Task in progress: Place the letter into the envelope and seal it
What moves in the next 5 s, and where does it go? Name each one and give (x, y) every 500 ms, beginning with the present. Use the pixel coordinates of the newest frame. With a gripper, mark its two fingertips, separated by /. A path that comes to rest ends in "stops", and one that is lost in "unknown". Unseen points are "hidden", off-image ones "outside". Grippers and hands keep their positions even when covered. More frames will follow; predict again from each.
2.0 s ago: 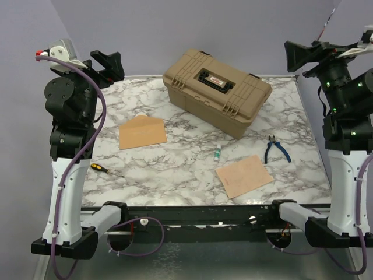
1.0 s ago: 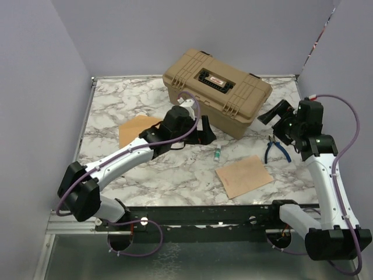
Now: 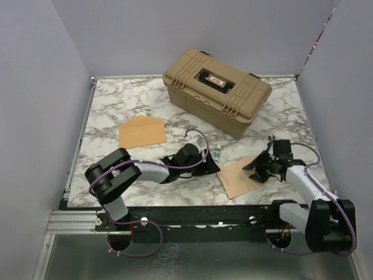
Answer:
tan paper letter: (244, 177) (241, 175) (236, 169) (227, 157) (212, 157) (209, 154) (212, 146) (216, 137) (219, 129) (220, 135) (220, 135)
robot's left gripper: (208, 171)/(220, 170) (216, 173)/(221, 172) (216, 158)/(216, 158) (214, 146)/(214, 146) (212, 144)/(212, 144) (214, 135)/(214, 135) (214, 129)/(214, 130) (197, 99)/(213, 114) (197, 95)/(211, 113) (203, 115)/(209, 127) (208, 127)/(208, 129)
robot's right gripper: (244, 168)/(250, 176) (240, 167)/(245, 175) (244, 147)/(250, 154) (240, 128)/(249, 121) (233, 150)/(239, 141) (227, 157)/(231, 151) (224, 152)/(224, 152) (226, 137)/(227, 137) (229, 121)/(229, 121) (230, 125)/(230, 125) (230, 128)/(230, 128)

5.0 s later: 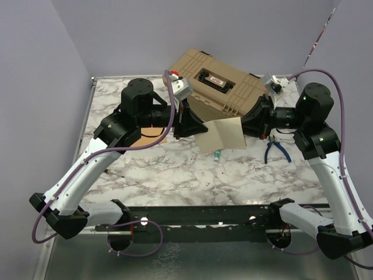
tan paper letter: (220, 135) (220, 136) (203, 109) (212, 124) (211, 133) (209, 139) (211, 141) (212, 142) (211, 142) (210, 141) (208, 125)
robot's left gripper: (208, 127)/(208, 129) (208, 128)/(208, 128) (192, 108)/(192, 108) (200, 120)/(200, 120) (205, 129)/(205, 129) (208, 132)/(208, 132) (208, 133)/(208, 134) (181, 113)/(194, 135) (199, 127)/(205, 141) (204, 138)/(204, 138) (201, 120)/(201, 120)
robot's right gripper: (230, 128)/(230, 128) (231, 135)/(230, 126) (235, 126)/(242, 111) (231, 108)/(237, 99) (224, 136)/(221, 123) (216, 139)/(214, 131) (215, 137)/(215, 136) (215, 134)/(215, 134) (211, 138)/(211, 138) (212, 139)/(212, 139) (215, 127)/(221, 116)

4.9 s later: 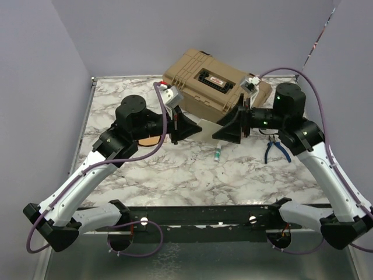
tan paper letter: (209, 132) (205, 94) (202, 87) (200, 84) (201, 94) (201, 104) (204, 107) (206, 107) (206, 103) (203, 97) (203, 95)
robot's left gripper: (202, 128)/(202, 128) (194, 94)/(194, 94) (190, 83)/(190, 83) (189, 84)/(189, 84) (187, 86)/(194, 85) (198, 91)/(204, 98) (200, 110)/(203, 117) (202, 122)/(202, 122) (207, 116)/(207, 116) (205, 112)/(205, 112) (205, 110)/(205, 114)
robot's right gripper: (213, 134)/(216, 123) (219, 104)/(223, 108) (205, 87)/(204, 88) (201, 77)/(201, 77) (203, 82)/(203, 82) (198, 101)/(198, 101) (200, 105)/(200, 105) (203, 112)/(203, 112) (203, 111)/(202, 106) (205, 100)/(204, 96) (202, 96)/(202, 96)

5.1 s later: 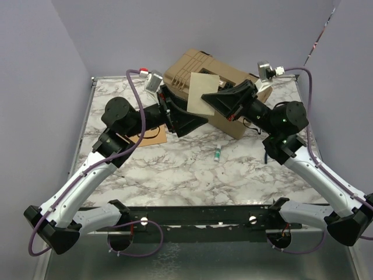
tan paper letter: (203, 94) (220, 98) (212, 104) (208, 101) (205, 100) (196, 113) (189, 129) (183, 144) (181, 152) (180, 154) (178, 157)
orange-brown envelope: (142, 132) (142, 132) (142, 132) (142, 132) (148, 137) (159, 149) (166, 157) (168, 161) (170, 163) stops
robot's left gripper: (200, 106)/(207, 117) (160, 119)/(179, 116) (118, 129)/(134, 119) (111, 127)/(125, 117) (118, 132)/(129, 124) (141, 134)/(154, 130) (155, 143)/(169, 140) (143, 143)/(156, 134) (150, 161)/(156, 156) (152, 161)/(155, 159) (152, 161)/(155, 159)
robot's right gripper: (204, 93)/(204, 93) (220, 97)/(220, 97) (212, 104)/(212, 104) (208, 101)/(208, 101) (206, 99)/(206, 99) (195, 112)/(196, 112) (188, 132)/(188, 132) (182, 146)/(182, 146) (180, 152)/(180, 152) (181, 155)/(181, 155) (177, 158)/(177, 158)

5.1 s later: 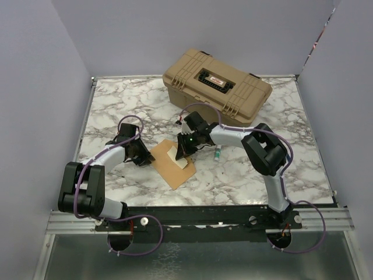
orange-brown envelope: (172, 163) (173, 163) (173, 163) (174, 162) (177, 159) stops
robot's left gripper: (152, 161)/(155, 159) (150, 162)/(157, 157) (148, 165)/(160, 156) (158, 167)/(164, 162) (159, 166)/(164, 161) (161, 165)/(164, 162) (163, 164)/(164, 163) (157, 162)/(164, 157) (145, 148)/(162, 139) (146, 148)/(163, 139) (149, 146)/(165, 137)
robot's right gripper: (176, 159)/(177, 159) (175, 158)/(183, 156) (179, 157)/(185, 156) (177, 159)/(181, 158) (177, 154)/(185, 152) (177, 157)/(185, 156) (173, 159)/(180, 159) (177, 147)/(185, 145) (208, 144)/(220, 144) (215, 153)/(223, 153) (213, 153)/(215, 153)

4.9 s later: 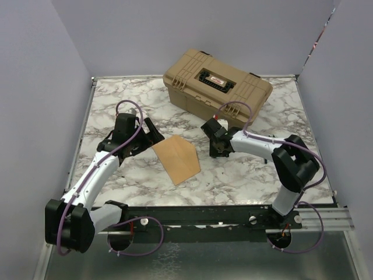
green and white glue stick: hidden (194, 127) (176, 123) (173, 127) (172, 125) (171, 117) (171, 116) (167, 105) (167, 98) hidden (173, 106)
robot's left gripper: (148, 147)/(164, 138) (160, 130)/(172, 121) (168, 110)/(173, 108) (175, 112)/(176, 112) (175, 112)/(176, 112) (174, 113)/(177, 113) (175, 116)/(175, 116) (171, 100)/(172, 102) (171, 98)/(173, 100) (176, 105)/(177, 107) (176, 107)/(177, 109)
robot's right gripper: (214, 154)/(216, 154) (192, 130)/(194, 130) (175, 124)/(175, 124) (170, 127)/(171, 127) (171, 134)/(172, 133) (170, 127)/(170, 126) (169, 129)/(172, 125) (172, 95)/(183, 92) (169, 99)/(179, 98) (169, 101)/(176, 99) (173, 103)/(174, 103)

